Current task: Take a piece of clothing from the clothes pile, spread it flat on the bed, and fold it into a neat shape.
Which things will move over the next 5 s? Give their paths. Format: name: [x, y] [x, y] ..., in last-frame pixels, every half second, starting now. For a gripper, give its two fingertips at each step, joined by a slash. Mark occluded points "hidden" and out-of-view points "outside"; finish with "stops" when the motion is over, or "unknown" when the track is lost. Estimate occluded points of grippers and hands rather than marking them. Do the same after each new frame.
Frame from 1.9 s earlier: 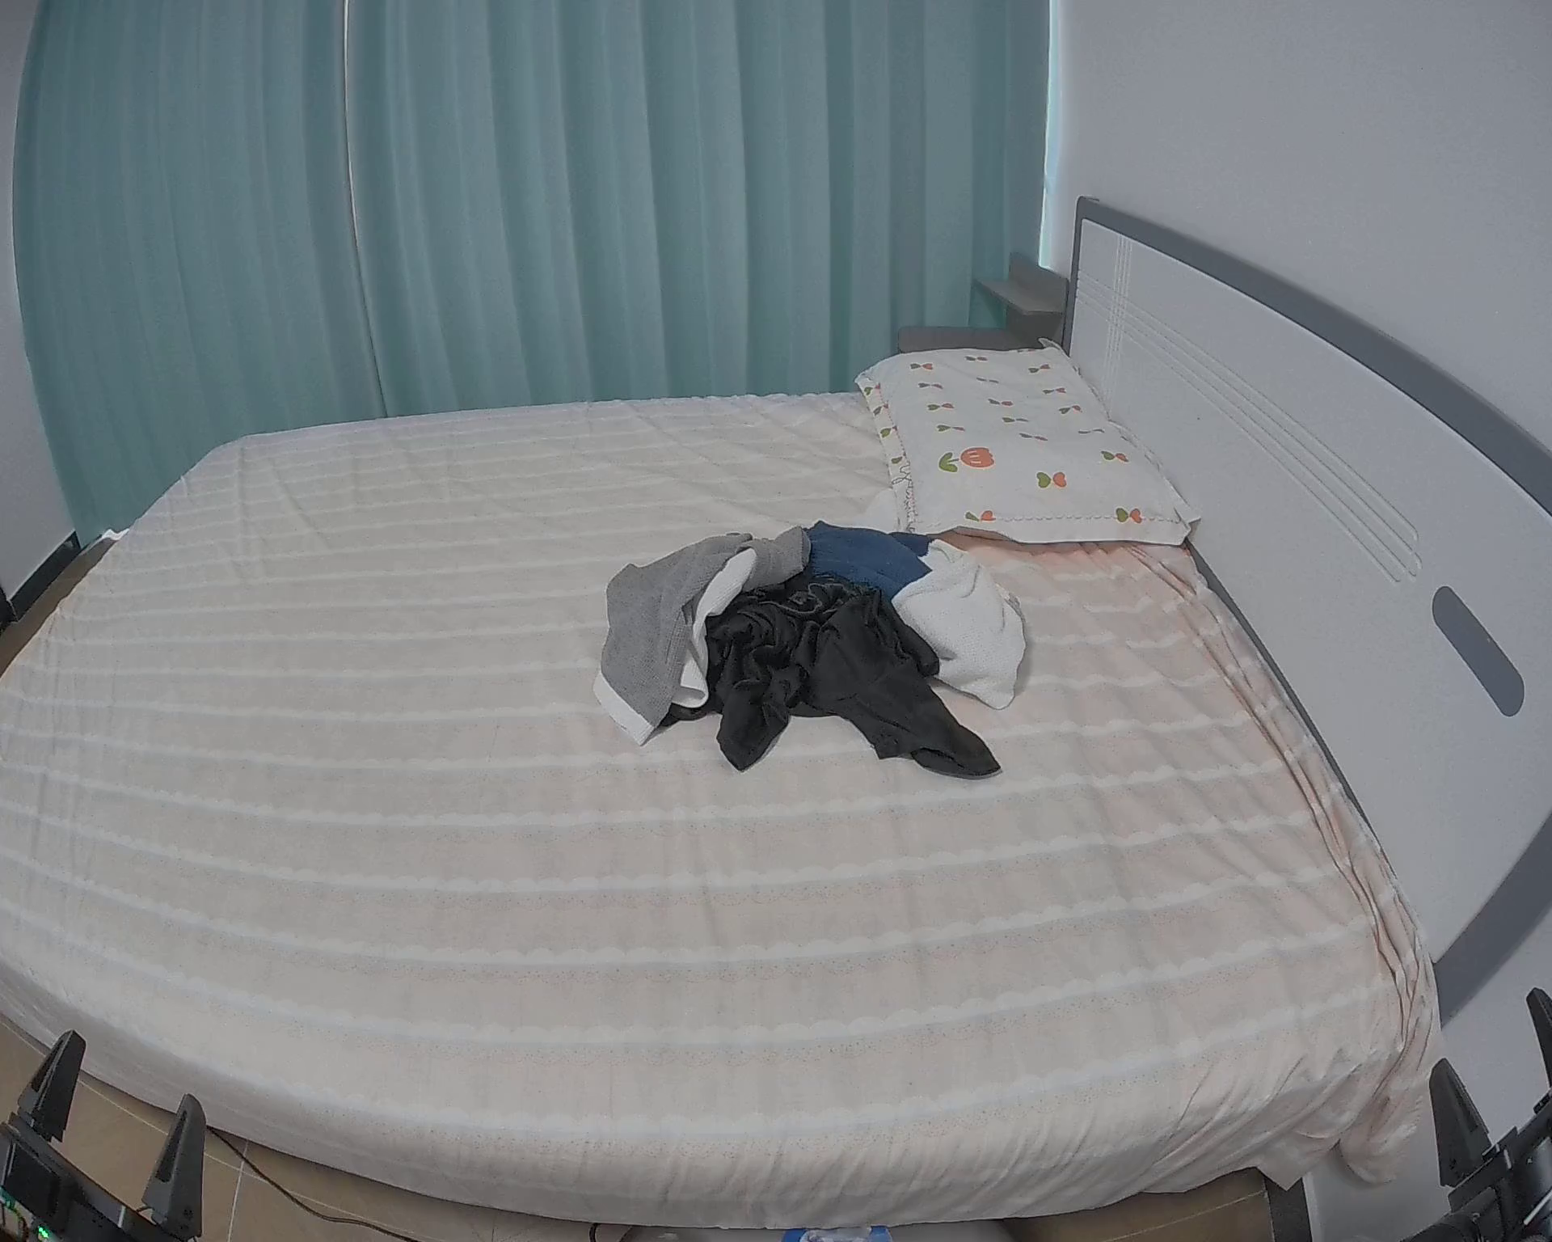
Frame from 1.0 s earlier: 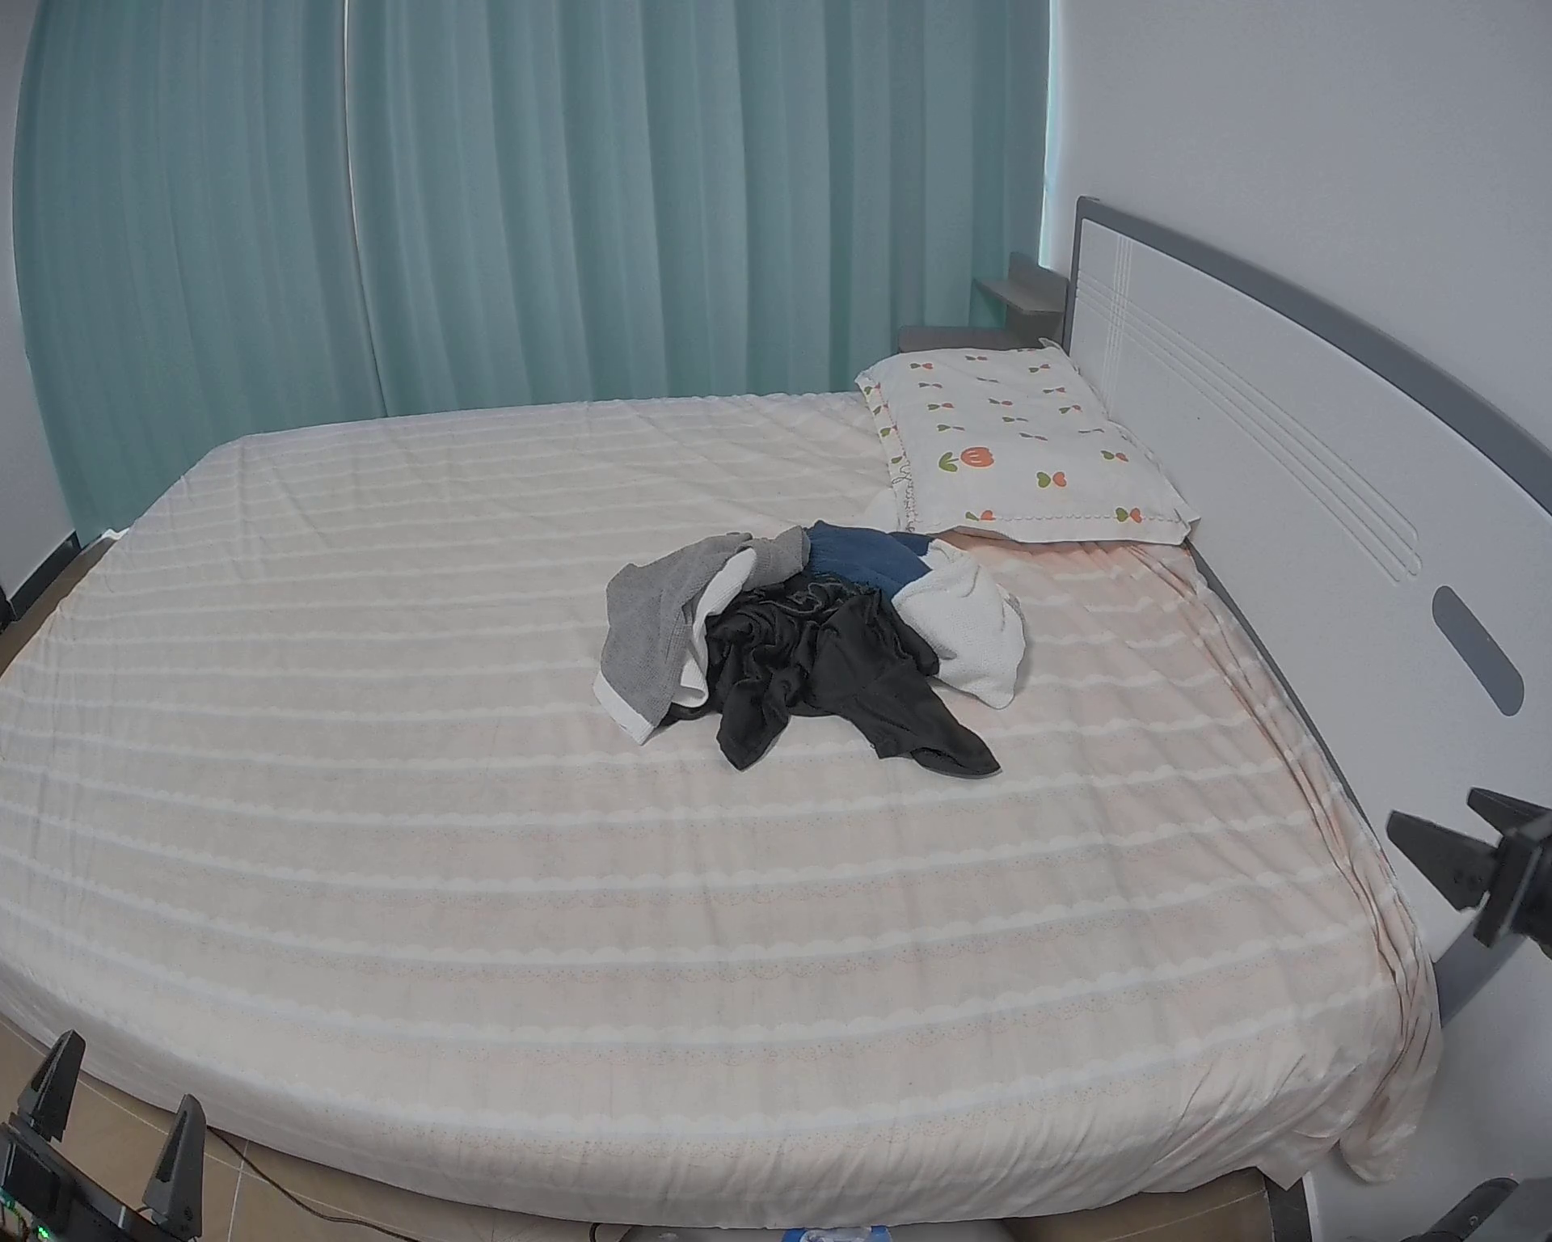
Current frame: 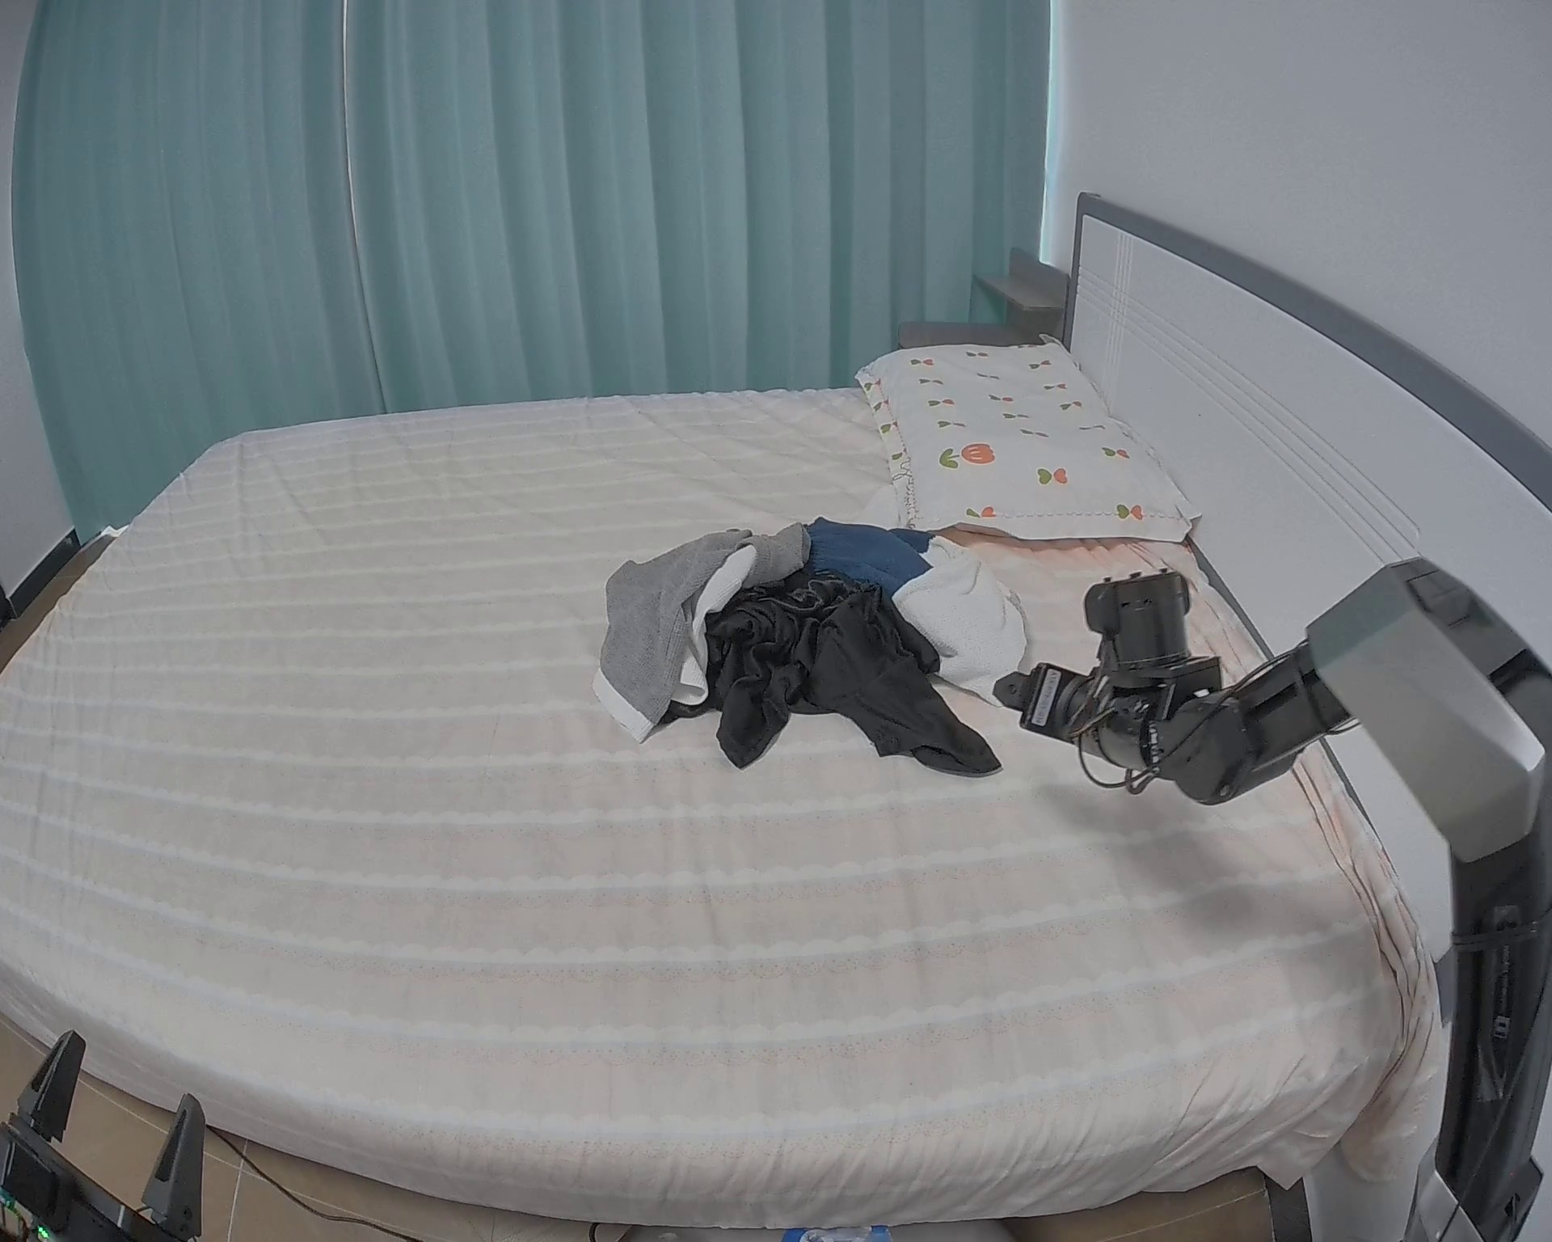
black T-shirt: [839, 674] [839, 674] [839, 674] [839, 674] [850, 695] [862, 715] [873, 735] [898, 774] [924, 813] [924, 821] [924, 830]
robot's left gripper: [79, 1035]/[189, 1098] [78, 1036]/[187, 1095] [78, 1036]/[188, 1096] [78, 1036]/[187, 1095] [78, 1036]/[187, 1096] [78, 1036]/[188, 1096] [44, 1001]/[139, 1060] [61, 849]/[171, 943] [349, 793]/[474, 867] [653, 807]/[789, 866] [752, 791]/[881, 840]
robot's right gripper: [1003, 681]/[1098, 713] [944, 708]/[1031, 742] [925, 724]/[1007, 760] [929, 742]/[974, 761] [947, 739]/[951, 741] [966, 780]/[971, 782] [1024, 831]/[1029, 833] [1094, 801]/[1098, 803] [1099, 802]/[1103, 803] [1033, 792]/[1038, 792] [1040, 752]/[1045, 750]

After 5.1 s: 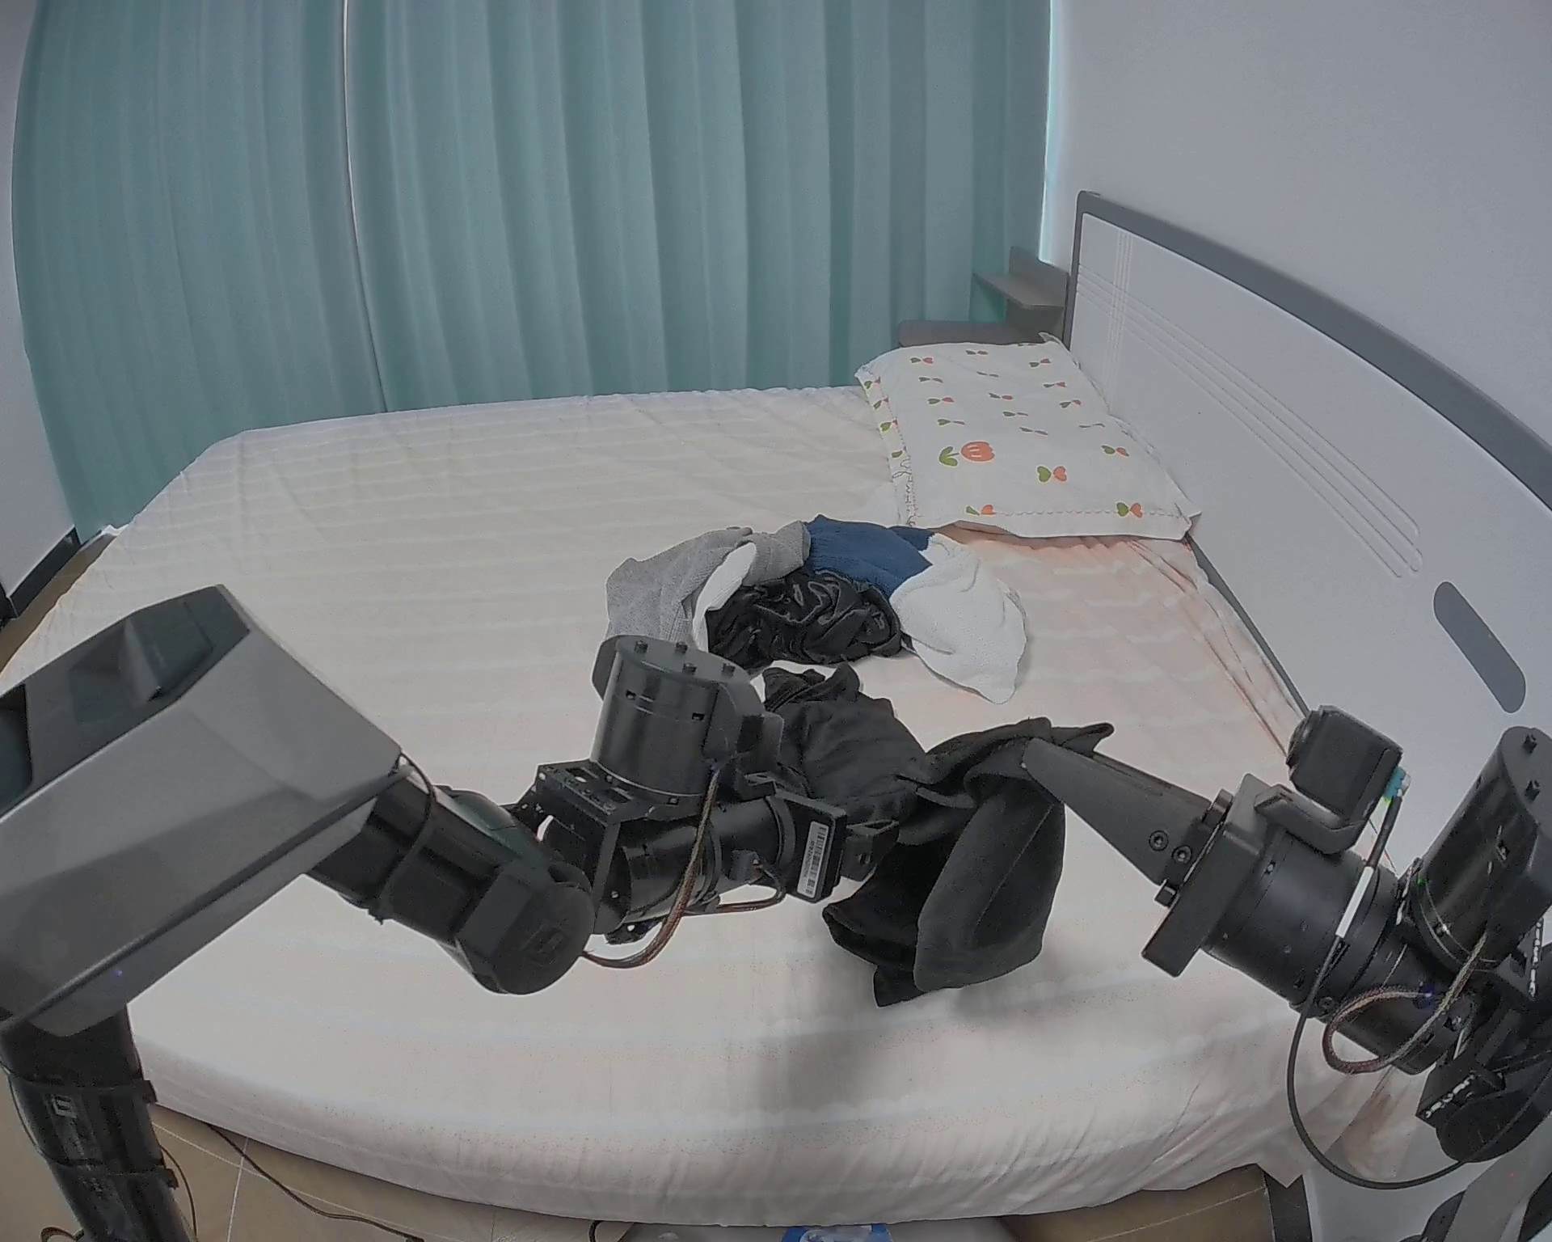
black T-shirt: [924, 832] [936, 820] [943, 812] [929, 820] [915, 828] [865, 806] [869, 843] stops
robot's left gripper: [760, 782]/[888, 823] [771, 773]/[887, 772] [744, 779]/[849, 770] [781, 795]/[788, 794] [722, 761]/[729, 760] [626, 710]/[634, 705] [633, 769]/[640, 764] [625, 799]/[633, 794] [621, 789]/[627, 783] [601, 765]/[608, 759] [591, 765]/[598, 759]
robot's right gripper: [1048, 738]/[1053, 736] [1088, 672]/[1092, 672] [1105, 662]/[1108, 662] [1101, 676]/[1105, 676] [1082, 687]/[1087, 687] [1099, 567]/[1104, 569] [1113, 649]/[1118, 651] [1114, 676]/[1119, 678] [1116, 679]/[1121, 680] [1124, 668]/[1128, 670] [1125, 665]/[1130, 667]

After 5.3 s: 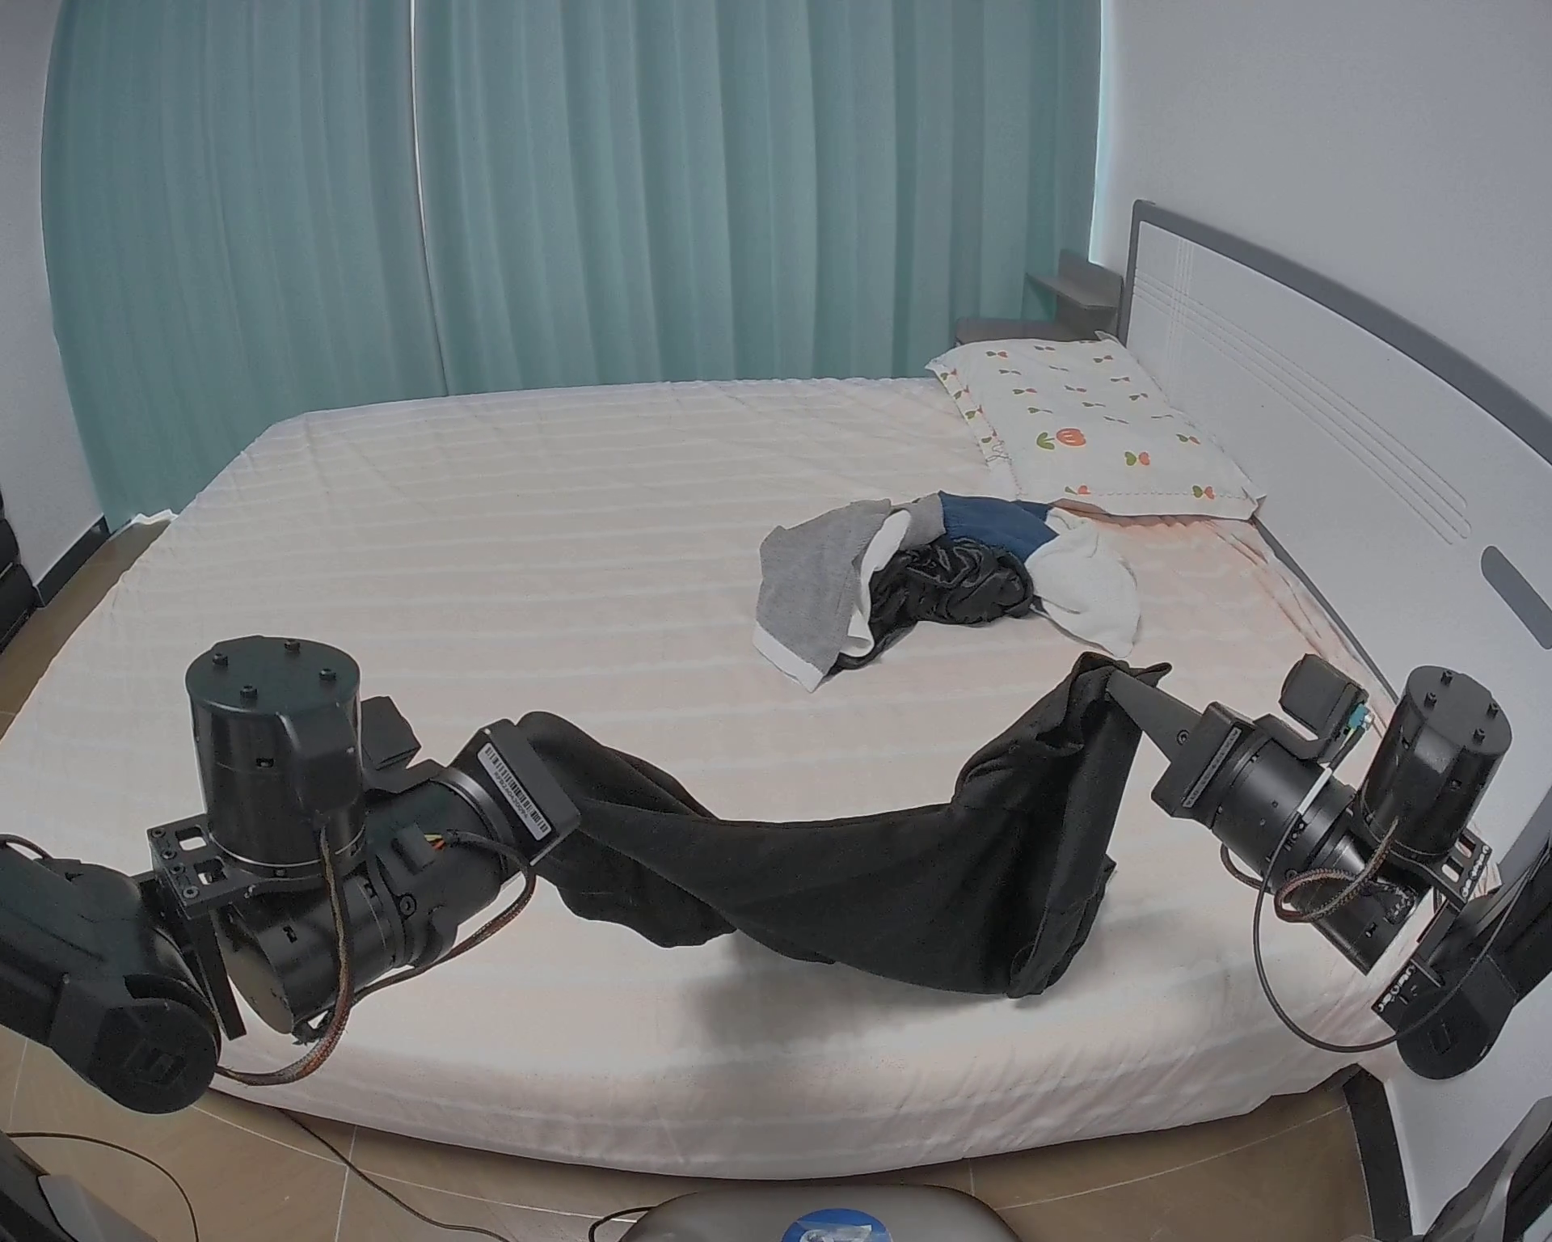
black T-shirt: [868, 856] [883, 856] [881, 856] [882, 864] [886, 870] [894, 814] [904, 720] [915, 625] [897, 674] [875, 762] [861, 848]
robot's left gripper: [581, 770]/[587, 764] [563, 769]/[570, 763] [554, 766]/[561, 760] [547, 776]/[554, 770] [557, 799]/[564, 794] [560, 800]/[568, 794] [505, 651]/[512, 643] [491, 515]/[498, 506] [565, 555]/[571, 548] [598, 602]/[604, 596] [619, 676]/[624, 670]
robot's right gripper: [1125, 672]/[1130, 675] [1138, 641]/[1143, 643] [1144, 624]/[1149, 627] [1143, 628]/[1148, 630] [1142, 648]/[1147, 650] [1158, 626]/[1163, 628] [1253, 426]/[1257, 430] [1344, 169]/[1349, 176] [1212, 243]/[1218, 248] [1127, 356]/[1132, 360] [1052, 466]/[1057, 468]

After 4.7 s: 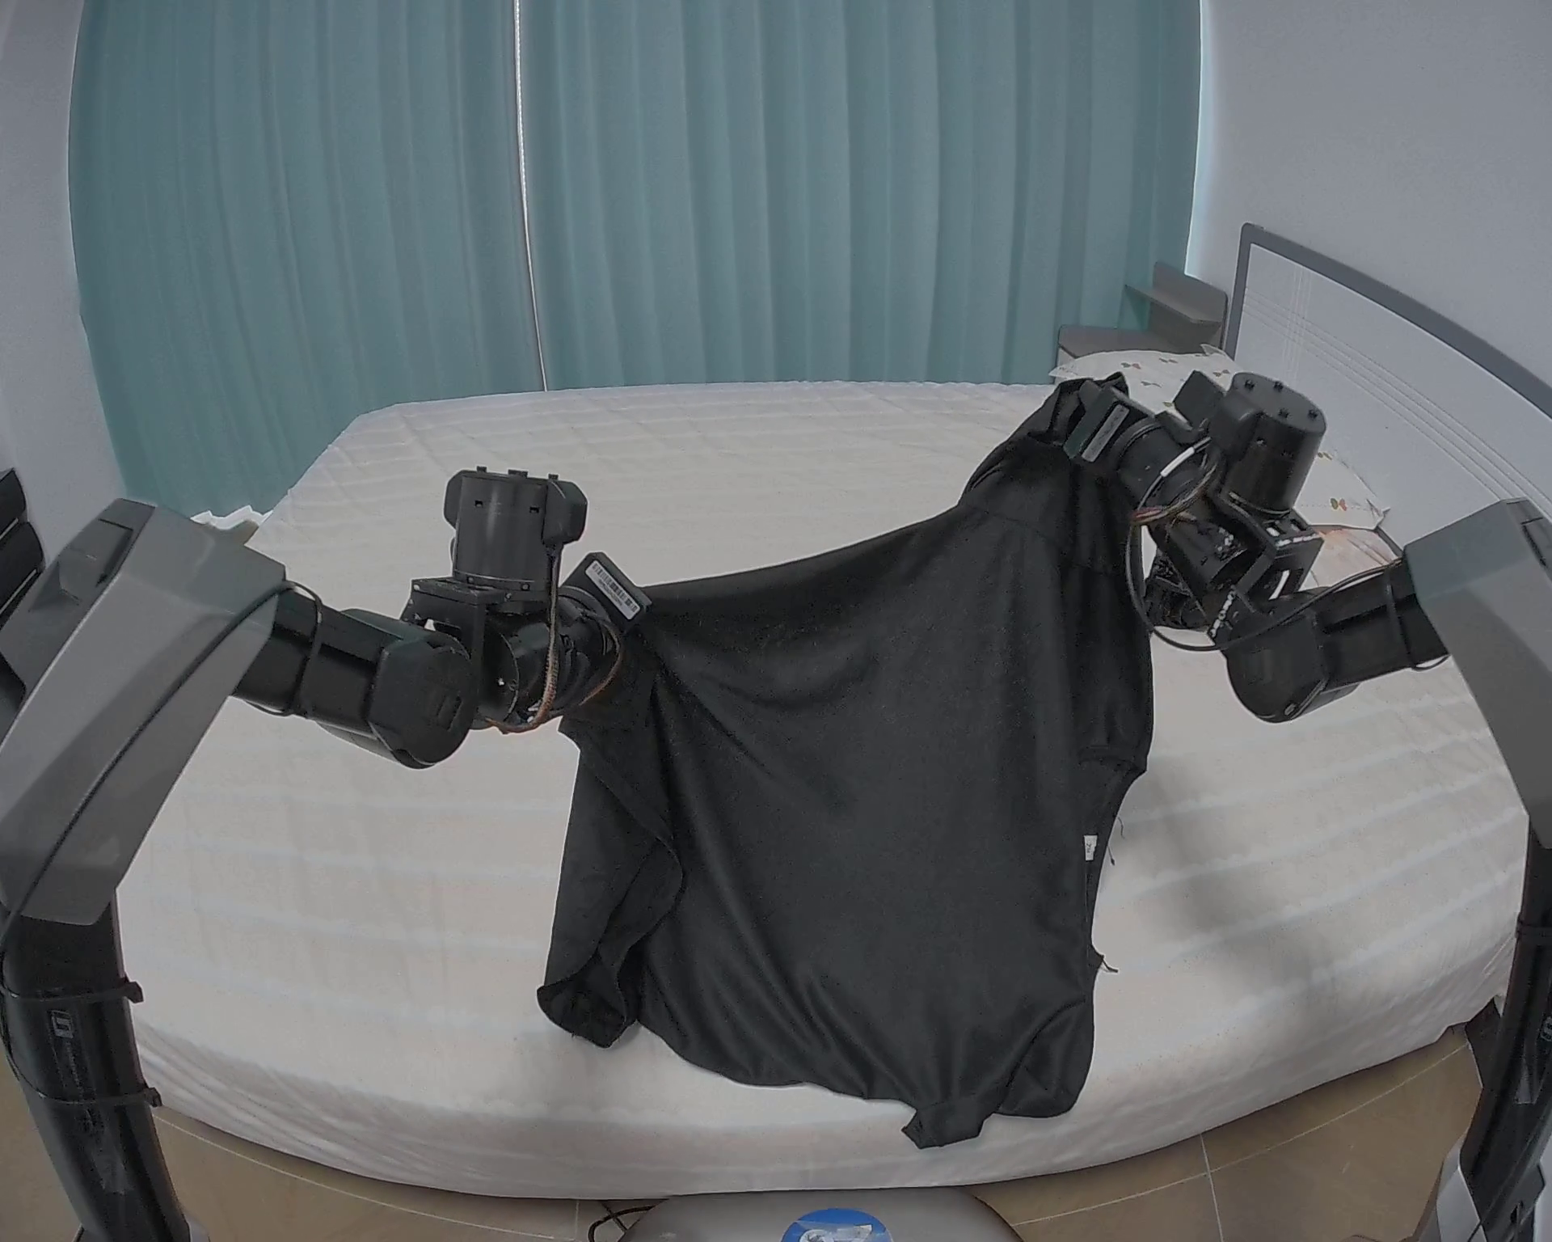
black T-shirt: [868, 798] [856, 881] [841, 927] [839, 930] [839, 927] [838, 916] [836, 902] [834, 884] [840, 882] [854, 879] [864, 872]
robot's left gripper: [611, 627]/[616, 621] [619, 712]/[624, 707] [582, 777]/[652, 704] [501, 765]/[572, 696] [488, 803]/[557, 728] [504, 898]/[573, 810] [525, 977]/[595, 894] [536, 977]/[598, 889] [536, 978]/[598, 892] [536, 984]/[601, 901] [546, 974]/[616, 897]
robot's right gripper: [1094, 389]/[1099, 392] [1036, 507]/[1041, 509] [963, 596]/[1052, 622] [1018, 633]/[1102, 660] [1048, 710]/[1124, 746] [1096, 852]/[1164, 891] [1087, 943]/[1153, 979] [1056, 932]/[1123, 967] [1092, 958]/[1096, 960] [1186, 906]/[1189, 909] [1209, 865]/[1211, 868]

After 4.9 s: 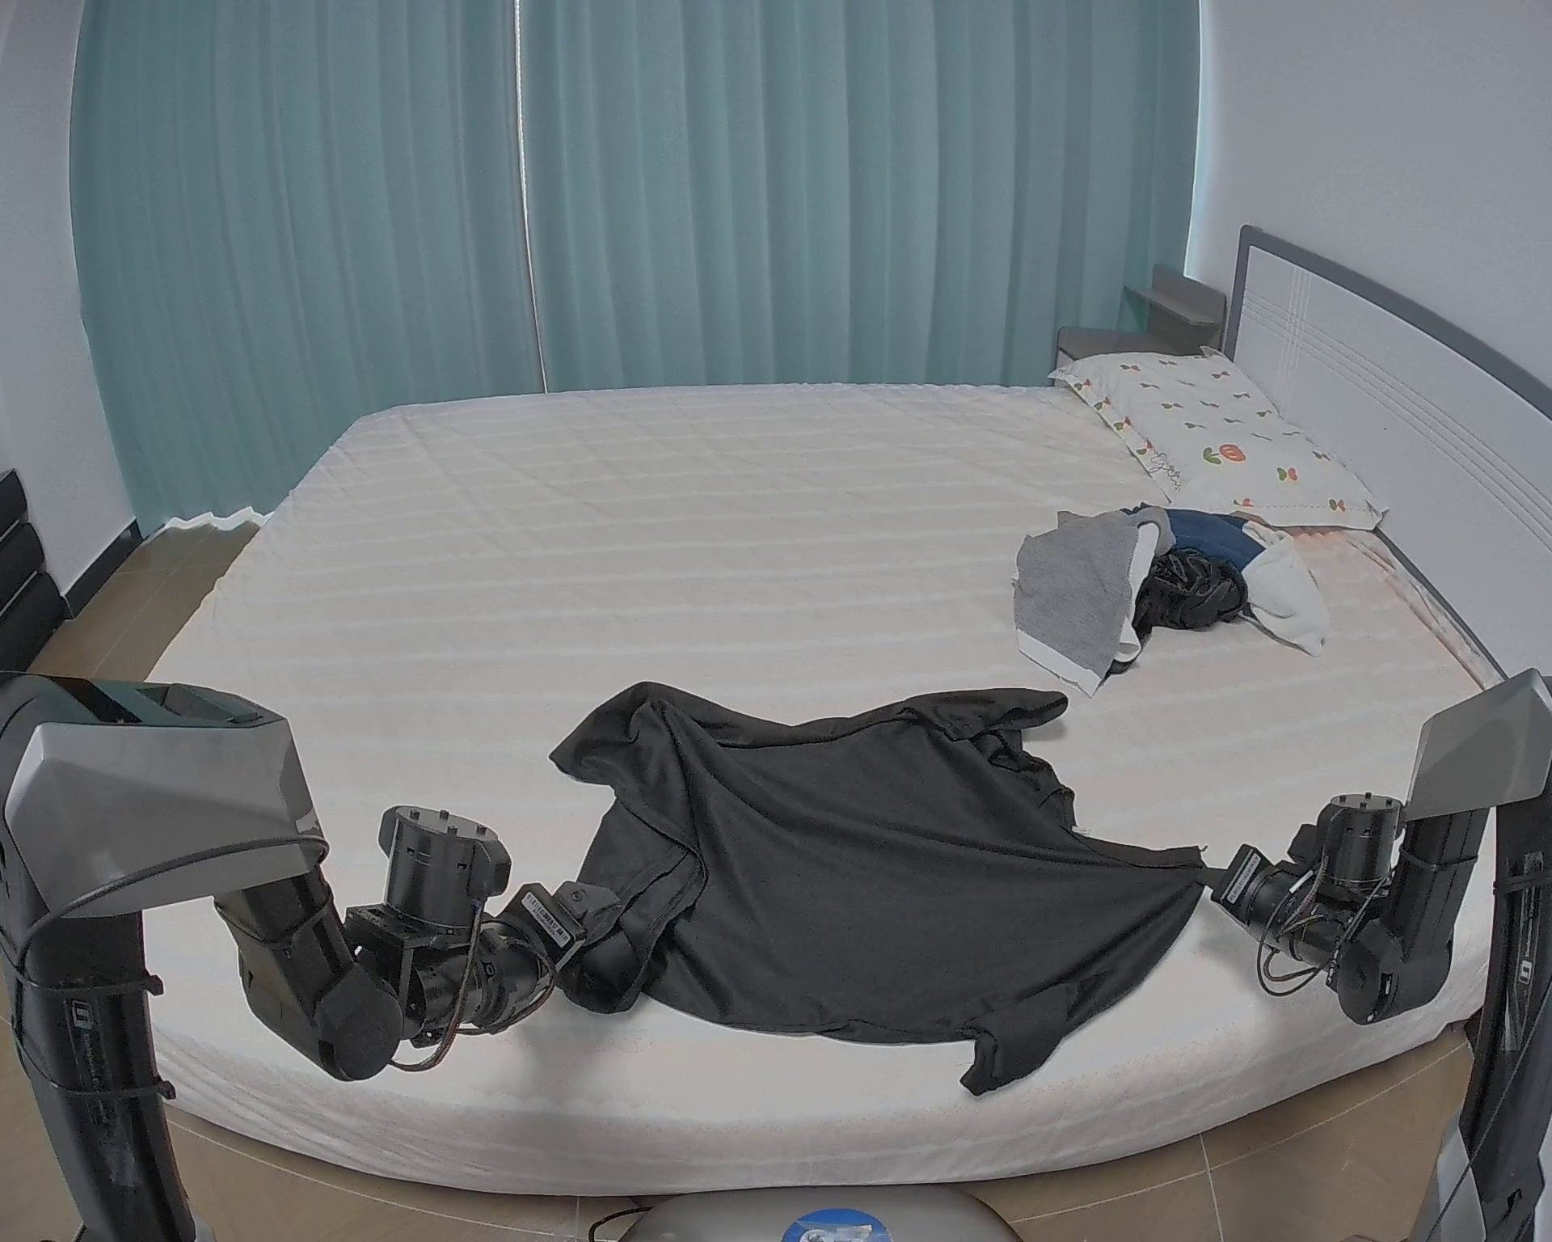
black T-shirt: [863, 873] [868, 868] [868, 868] [863, 871] [856, 877] [848, 884] [846, 885] [846, 882] [843, 864] [838, 843] [837, 832]
robot's left gripper: [542, 977]/[611, 899] [543, 972]/[625, 907] [570, 968]/[617, 934] [544, 1007]/[549, 1004] [496, 1064]/[502, 1062] [515, 1065]/[521, 1063] [518, 1035]/[524, 1033] [511, 1022]/[516, 1019] [479, 912]/[483, 907] [448, 896]/[452, 891] [449, 898]/[452, 893]
robot's right gripper: [1208, 867]/[1211, 870] [1221, 857]/[1224, 859] [1221, 858]/[1223, 860] [1223, 854]/[1226, 857] [1225, 838]/[1228, 841] [1205, 838]/[1230, 857] [1155, 883]/[1214, 917] [1139, 909]/[1175, 926] [1169, 834]/[1172, 837] [1151, 810]/[1154, 813] [1106, 775]/[1132, 797]

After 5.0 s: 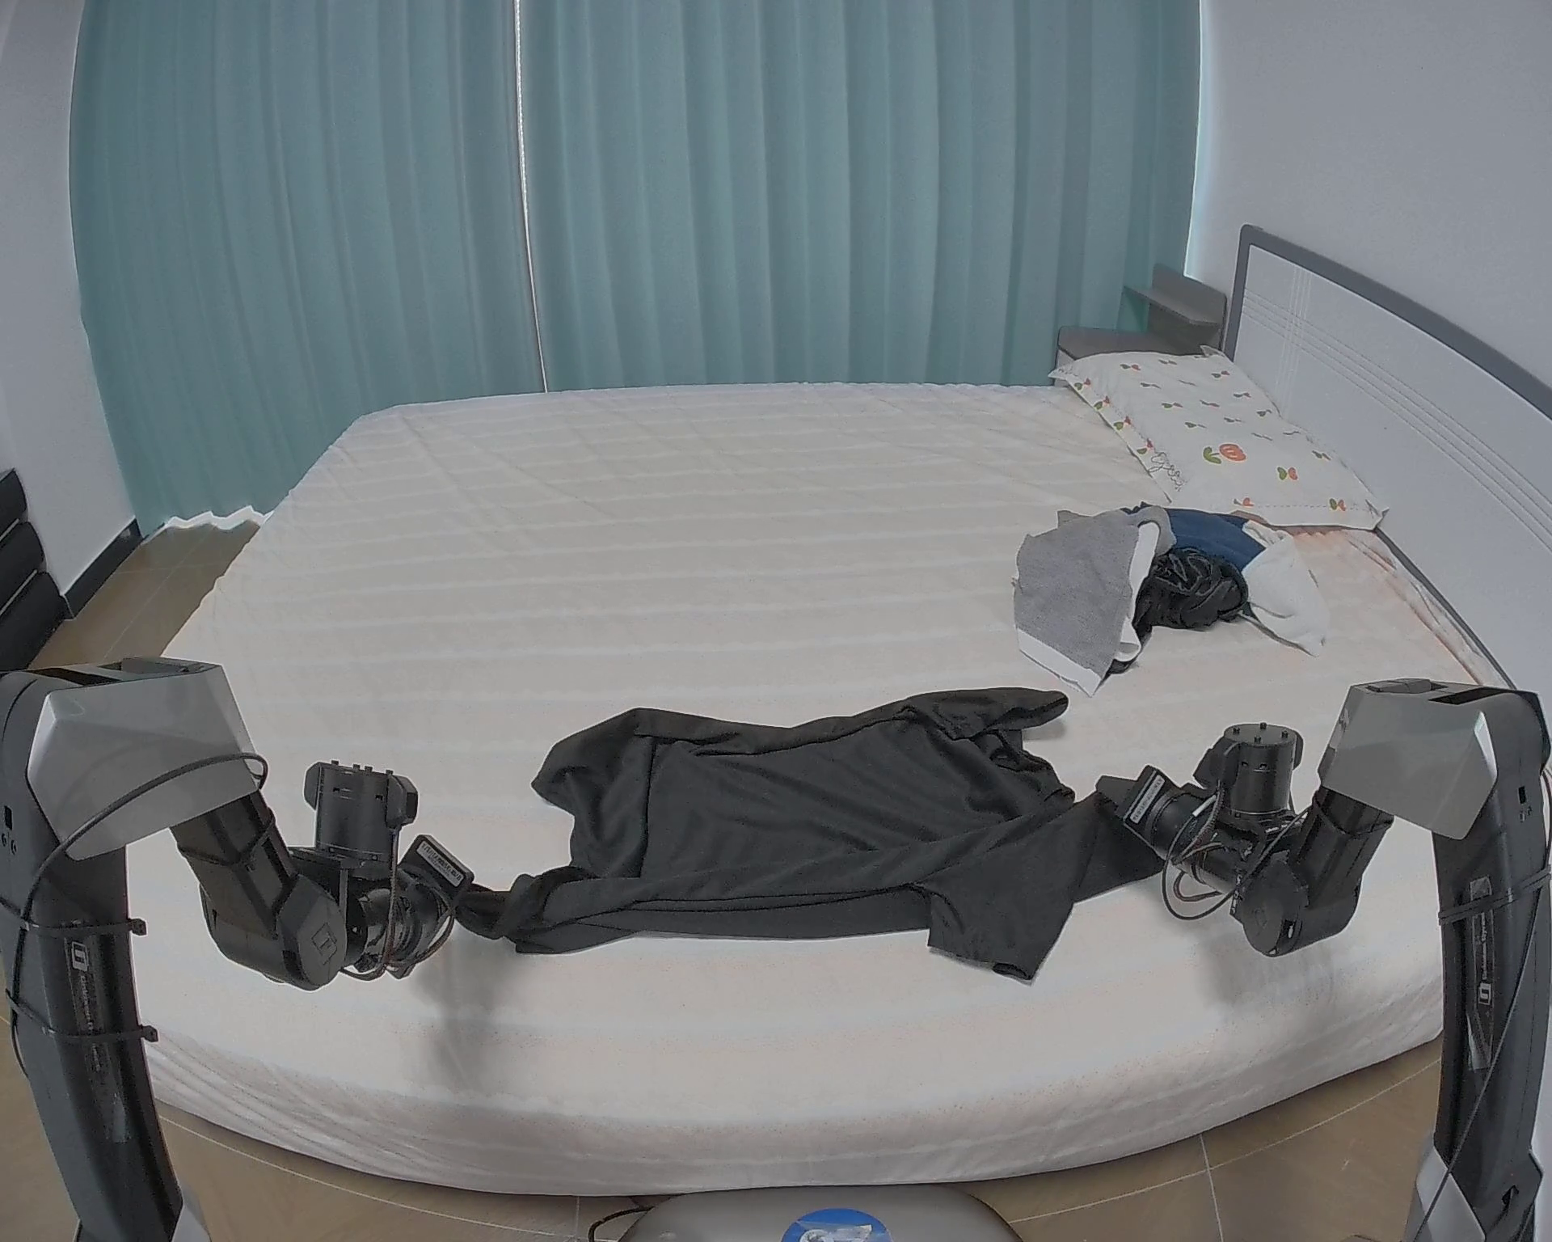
black T-shirt: [837, 832] [837, 832] [837, 832] [837, 832] [835, 842] [832, 875] [831, 909] [829, 920] stops
robot's left gripper: [449, 898]/[452, 893] [449, 903]/[452, 898] [450, 904]/[453, 900] [450, 904]/[453, 900] [449, 904]/[452, 900] [439, 955]/[444, 952] [441, 1053]/[447, 1052] [426, 1078]/[472, 1069] [414, 1044]/[508, 1006] [457, 1006]/[535, 943] [469, 1011]/[545, 945]
robot's right gripper: [1106, 775]/[1132, 797] [1095, 794]/[1154, 841] [1017, 905]/[1089, 936] [994, 923]/[1069, 952] [1042, 942]/[1047, 944] [1144, 990]/[1148, 990] [1180, 1062]/[1184, 1062] [1141, 1047]/[1210, 1039] [1137, 978]/[1210, 993] [1135, 996]/[1152, 999] [1180, 1047]/[1184, 1048]

